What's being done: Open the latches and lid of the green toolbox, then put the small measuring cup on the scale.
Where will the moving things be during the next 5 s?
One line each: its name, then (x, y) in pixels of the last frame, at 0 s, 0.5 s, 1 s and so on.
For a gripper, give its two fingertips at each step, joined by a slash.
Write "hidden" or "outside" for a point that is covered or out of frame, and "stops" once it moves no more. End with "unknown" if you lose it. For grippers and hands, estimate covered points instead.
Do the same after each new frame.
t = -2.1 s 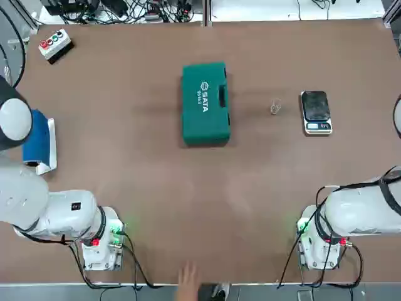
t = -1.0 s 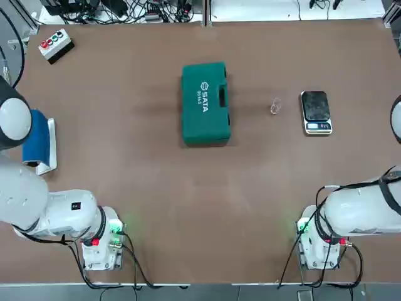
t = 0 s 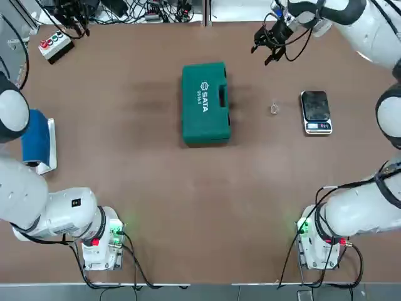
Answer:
left gripper: (86, 35)/(88, 33) (101, 50)/(104, 48) (117, 65)/(119, 63) (132, 77)/(134, 75) (145, 78)/(147, 76) (152, 81)/(154, 79) stops
right gripper: (252, 53)/(266, 65) (244, 63)/(254, 76) (237, 73)/(243, 86) (231, 81)/(234, 95) (228, 83)/(231, 96) (225, 85)/(229, 98) (224, 89)/(227, 97) (224, 92)/(225, 96) (223, 90)/(224, 93) (221, 83)/(221, 86) (218, 74)/(218, 77)

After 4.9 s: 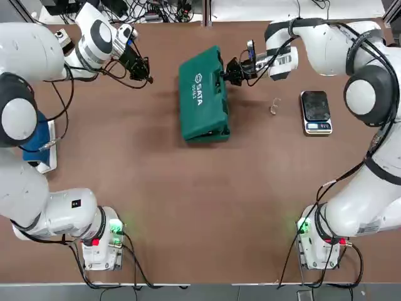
green toolbox: (204, 98) (203, 96) (203, 95) (202, 94) (201, 94) (198, 94) (194, 94) (191, 95) (188, 96) (186, 97) (185, 98)
left gripper: (150, 82)/(152, 80) (150, 82)/(153, 80) (150, 82)/(153, 80) (152, 82)/(154, 80) (152, 82)/(154, 80) (154, 80)/(156, 78) (157, 77)/(159, 75) (157, 76)/(159, 74) (152, 76)/(153, 74) (148, 79)/(149, 77) (143, 80)/(145, 78)
right gripper: (219, 74)/(220, 77) (212, 72)/(213, 76) (206, 67)/(207, 70) (199, 61)/(200, 65) (192, 56)/(193, 60) (186, 55)/(188, 63) (179, 54)/(183, 68) (179, 48)/(184, 68) (191, 36)/(199, 59) (223, 35)/(232, 53) (255, 36)/(270, 45)

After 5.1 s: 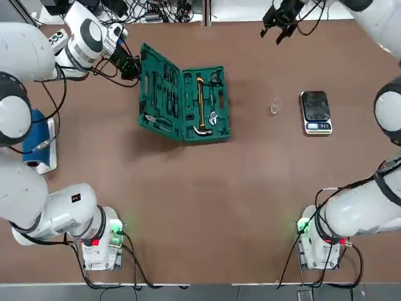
green toolbox: (184, 98) (184, 99) (184, 99) (183, 100) (183, 101) (184, 102) (185, 104) (187, 107) stops
left gripper: (142, 80)/(144, 78) (142, 81)/(144, 79) (141, 82)/(143, 80) (141, 84)/(142, 83) (139, 89)/(141, 87) (140, 92)/(142, 90) (140, 97)/(142, 95) (139, 101)/(141, 99) (130, 95)/(132, 93) (109, 75)/(112, 73) (94, 51)/(97, 49)
right gripper: (261, 36)/(277, 44) (295, 26)/(316, 27) (316, 10)/(339, 10) (322, 5)/(346, 5) (306, 24)/(329, 24) (278, 56)/(298, 56) (272, 82)/(290, 83) (267, 92)/(283, 94) (264, 97)/(279, 100) (264, 101)/(277, 103) (266, 103)/(276, 105)

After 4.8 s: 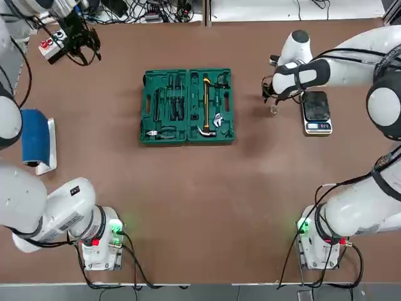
small clear measuring cup: (275, 107) (275, 107) (275, 106) (275, 106) (275, 105) (276, 103) (289, 97) (303, 94) (312, 97) (318, 100) (318, 101)
left gripper: (98, 60)/(101, 58) (88, 38)/(92, 35) (79, 22)/(83, 19) (74, 17)/(78, 15) (76, 19)/(80, 16) (79, 21)/(83, 19) (78, 19)/(81, 17) stops
right gripper: (265, 103)/(276, 105) (268, 103)/(276, 105) (270, 103)/(275, 105) (271, 103)/(275, 104) (272, 102)/(275, 103) (273, 100)/(277, 101) (287, 94)/(290, 95) (300, 91)/(304, 92) (310, 94)/(314, 95) (316, 96)/(320, 97) (315, 98)/(319, 99)

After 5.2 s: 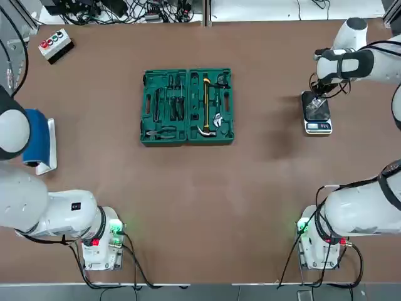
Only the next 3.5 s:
right gripper: (315, 98)/(319, 100) (315, 100)/(320, 101) (312, 100)/(323, 102) (314, 84)/(328, 85) (316, 65)/(334, 64) (320, 46)/(340, 43) (326, 29)/(348, 27) (333, 12)/(356, 10)

